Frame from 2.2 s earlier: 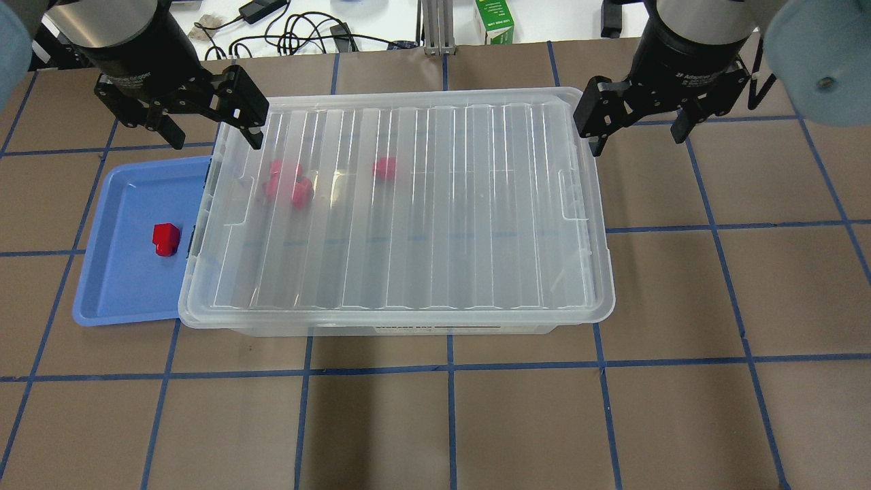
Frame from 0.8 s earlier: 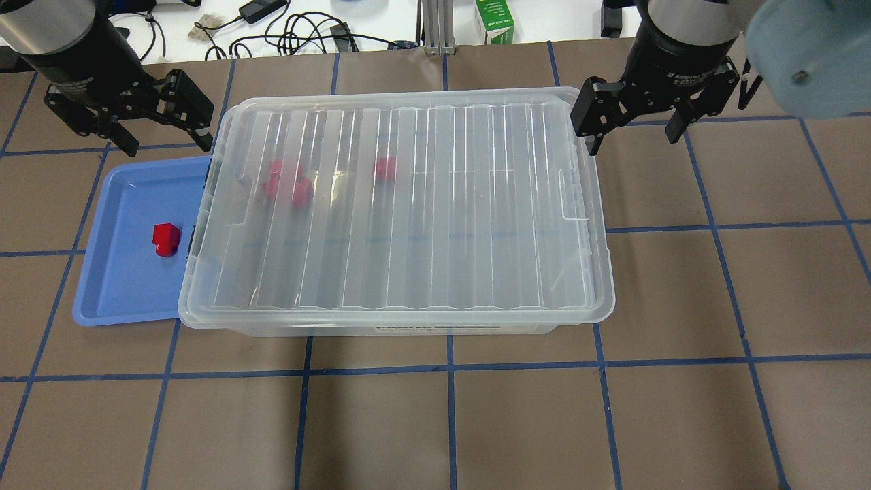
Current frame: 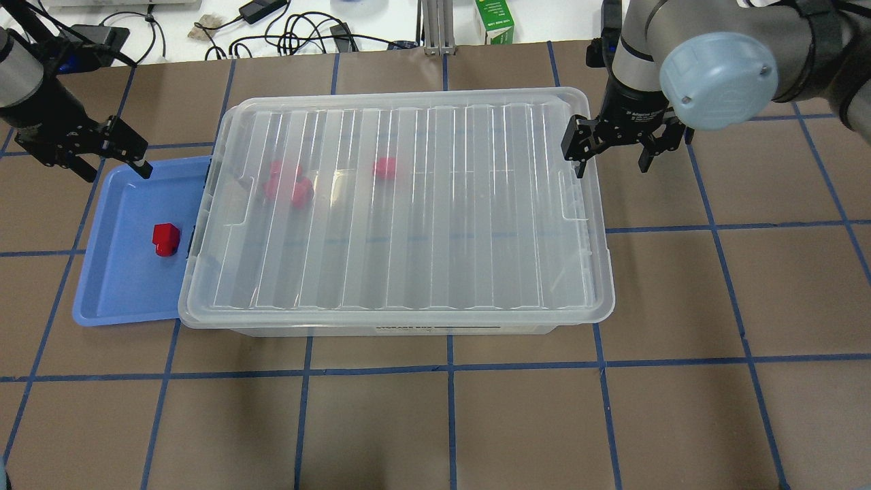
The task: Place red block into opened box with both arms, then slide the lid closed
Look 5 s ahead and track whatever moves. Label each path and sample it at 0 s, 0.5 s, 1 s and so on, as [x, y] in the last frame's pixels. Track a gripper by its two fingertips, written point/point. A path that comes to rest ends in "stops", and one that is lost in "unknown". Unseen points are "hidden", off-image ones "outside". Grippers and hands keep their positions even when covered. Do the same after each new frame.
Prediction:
red block: [166, 240] [166, 240] [166, 240] [163, 240] [150, 226] [127, 196] [130, 179] [157, 170] [227, 178] [265, 204] [280, 225]
clear ribbed plastic lid: [399, 208] [399, 208] [403, 208] [413, 206] [424, 206] [428, 206] [456, 204] [495, 201] [525, 200] [540, 200] [543, 200]
robot's left gripper: [97, 179]/[149, 175] [120, 208]/[165, 205] [134, 240]/[177, 234] [143, 245]/[180, 239] [149, 235]/[166, 233] [121, 199]/[139, 196] [121, 183]/[140, 180] [161, 174]/[182, 170] [235, 183]/[256, 180] [259, 209]/[279, 206] [278, 237]/[297, 235]
robot's right gripper: [581, 173]/[639, 168] [586, 175]/[644, 169] [594, 175]/[653, 167] [605, 172]/[665, 166] [607, 174]/[667, 168] [606, 180]/[665, 175] [633, 178]/[692, 174] [678, 174]/[739, 171] [705, 175]/[766, 171] [716, 175]/[778, 173] [708, 158]/[771, 156]

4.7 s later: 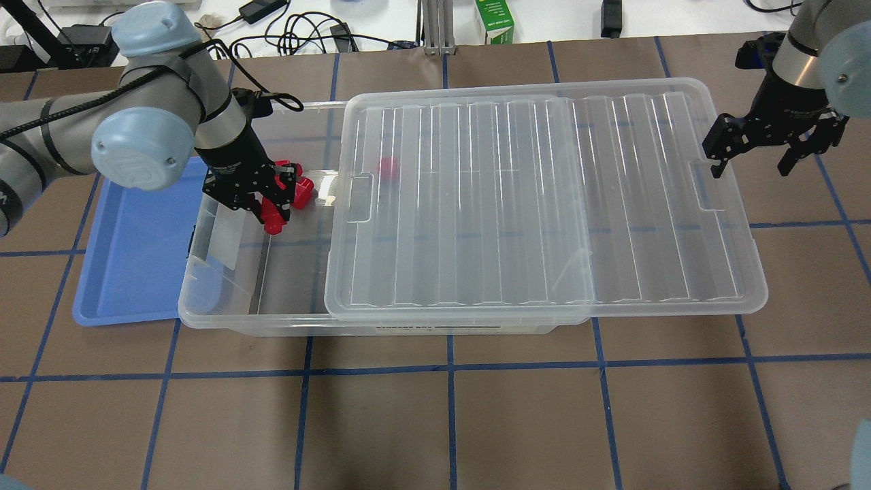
red block: [272, 214] [284, 231] [296, 248] [307, 265] stops
clear ribbed plastic lid: [543, 200] [543, 200] [543, 200] [543, 200] [543, 200] [543, 200] [543, 200] [543, 200] [543, 200] [538, 201] [510, 203]
robot's left gripper: [266, 220]/[285, 217] [283, 244]/[301, 242] [286, 259]/[311, 256] [253, 227]/[303, 222] [214, 179]/[275, 172] [196, 166]/[265, 161] [176, 151]/[245, 150] [180, 157]/[249, 156] stops
robot's right gripper: [717, 173]/[779, 171] [694, 146]/[757, 143] [636, 119]/[703, 116] [578, 119]/[650, 119] [574, 132]/[646, 133] [580, 134]/[655, 134] [587, 136]/[664, 137] [676, 122]/[749, 122] [754, 148]/[820, 142] [738, 183]/[798, 177] [705, 189]/[763, 182]

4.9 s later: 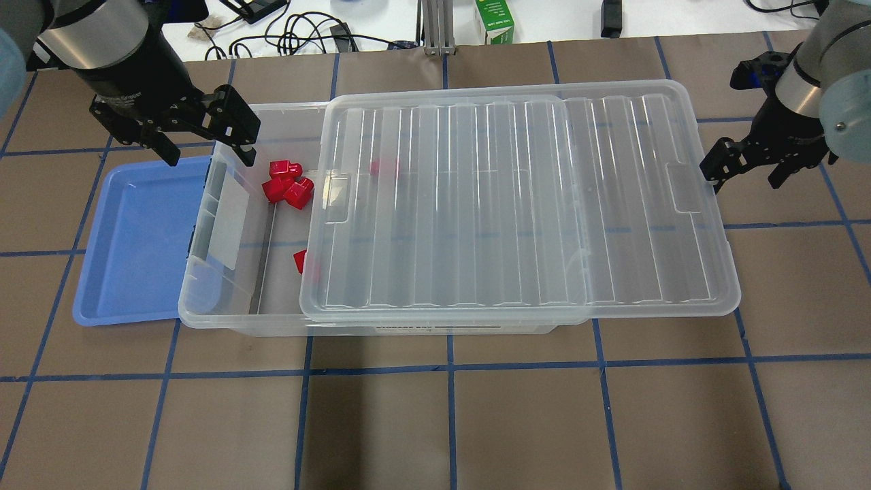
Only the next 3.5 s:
clear ribbed plastic lid: [519, 203] [448, 204] [420, 204] [410, 204] stops
robot's right gripper: [712, 189]/[770, 183] [645, 183]/[701, 176] [610, 180]/[666, 174] [618, 150]/[678, 142] [604, 123]/[680, 121] [592, 125]/[670, 125] stops

